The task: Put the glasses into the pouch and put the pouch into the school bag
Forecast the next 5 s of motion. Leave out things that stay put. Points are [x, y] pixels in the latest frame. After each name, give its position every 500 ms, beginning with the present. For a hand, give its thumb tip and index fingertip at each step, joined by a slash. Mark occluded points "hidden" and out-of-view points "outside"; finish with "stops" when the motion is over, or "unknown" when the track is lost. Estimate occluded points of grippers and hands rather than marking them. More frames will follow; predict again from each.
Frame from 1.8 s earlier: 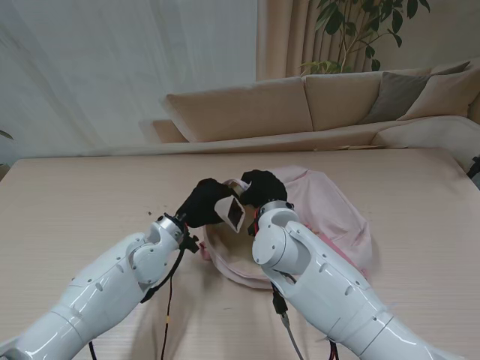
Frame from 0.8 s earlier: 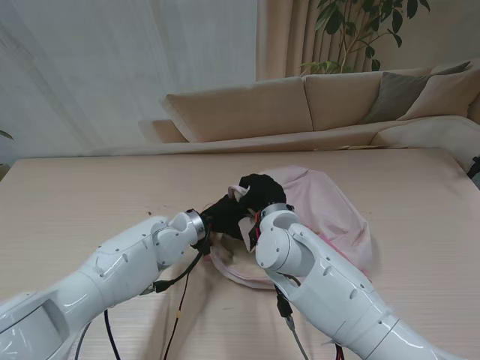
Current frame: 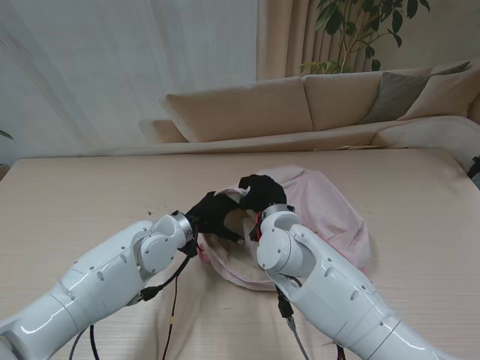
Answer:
left robot hand: [242, 241]/[244, 208] [219, 232]/[217, 213] [201, 225]/[195, 217] [192, 226]/[187, 217] [187, 227]/[182, 218] [190, 227]/[185, 218] [185, 226]/[182, 211] [193, 224]/[193, 205] [202, 220]/[205, 199] [206, 219]/[205, 205] [207, 221]/[202, 213]
right robot hand: [240, 203]/[240, 185] [236, 211]/[237, 193] [229, 223]/[233, 202] [211, 255]/[219, 219] [203, 272]/[211, 229] [216, 267]/[213, 227] [233, 251]/[227, 221] [239, 241]/[234, 216] [243, 232]/[239, 211] stops

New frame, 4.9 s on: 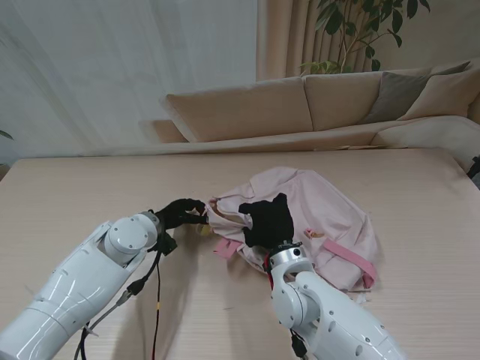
pink school bag: [296, 229] [296, 229] [294, 228] [291, 228] [291, 228] [291, 228] [291, 228] [291, 228] [291, 228] [295, 229] [317, 233]
left robot hand: [208, 220]/[203, 211] [206, 228]/[199, 220] [204, 235]/[195, 229] [203, 241]/[192, 235] [203, 246]/[191, 239] [202, 246]/[191, 239] [201, 246]/[190, 239] [201, 245]/[189, 238] [201, 245]/[189, 238] [202, 242]/[191, 235] [209, 230]/[200, 222]
right robot hand: [245, 230]/[240, 210] [241, 228]/[236, 207] [229, 234]/[226, 213] [215, 236]/[210, 215] [217, 221]/[201, 202] [212, 226]/[187, 209] [203, 223]/[181, 203] [210, 220]/[187, 205] [220, 223]/[198, 211] [225, 218]/[216, 205] [249, 208]/[248, 192]

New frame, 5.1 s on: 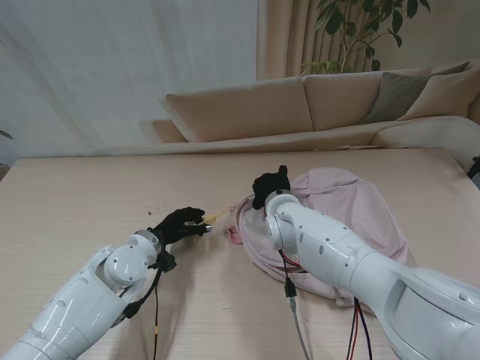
pink school bag: [322, 234] [323, 234] [325, 235] [326, 237] [326, 239] [325, 240] [321, 240] [307, 242] [309, 248] [317, 253] [317, 255]
left robot hand: [211, 228]/[202, 220] [211, 258]/[203, 247] [235, 280]/[227, 267] [242, 281]/[234, 267] [227, 278]/[218, 266] [223, 277]/[214, 266] [220, 273]/[211, 261] [214, 256]/[204, 246] [217, 247]/[207, 238] [226, 267]/[216, 257] [229, 279]/[219, 268]
right robot hand: [254, 206]/[254, 190] [256, 206]/[259, 190] [257, 205]/[261, 189] [257, 201]/[254, 180] [256, 209]/[234, 193] [257, 220]/[233, 210] [250, 216]/[239, 206] [235, 205]/[235, 191] [241, 197]/[246, 182] [252, 195]/[258, 181] [250, 196]/[256, 182]

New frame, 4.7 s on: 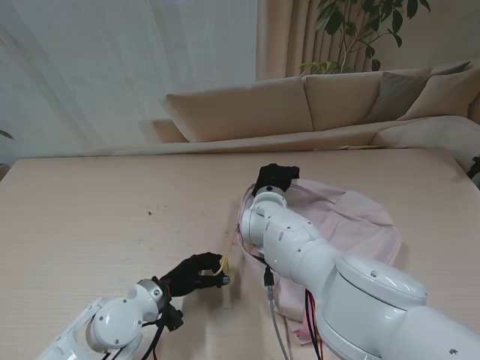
pink school bag: [319, 254] [317, 256] [317, 256] [317, 256] [317, 256] [322, 254] [328, 246] [330, 247] stops
left robot hand: [229, 281]/[219, 269] [229, 278]/[220, 268] [223, 273]/[213, 263] [222, 272]/[212, 263] [221, 272]/[211, 263] [220, 271]/[209, 261] [223, 248]/[214, 239] [236, 246]/[226, 238] [243, 273]/[233, 263] [251, 299]/[242, 285] [238, 274]/[235, 253]
right robot hand: [253, 195]/[259, 181] [248, 197]/[254, 182] [246, 200]/[237, 180] [258, 223]/[225, 213] [259, 229]/[235, 227] [254, 223]/[241, 219] [259, 205]/[255, 188] [259, 205]/[257, 189] [261, 205]/[259, 189] [261, 205]/[259, 189] [255, 203]/[253, 181]

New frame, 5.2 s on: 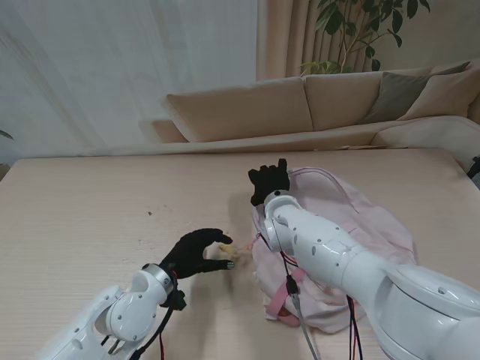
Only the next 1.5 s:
left robot hand: [233, 265]/[232, 241] [226, 230]/[223, 208] [217, 209]/[214, 188] [213, 210]/[210, 191]
right robot hand: [253, 202]/[251, 178] [246, 195]/[246, 171] [250, 197]/[249, 175] [259, 214]/[257, 191]

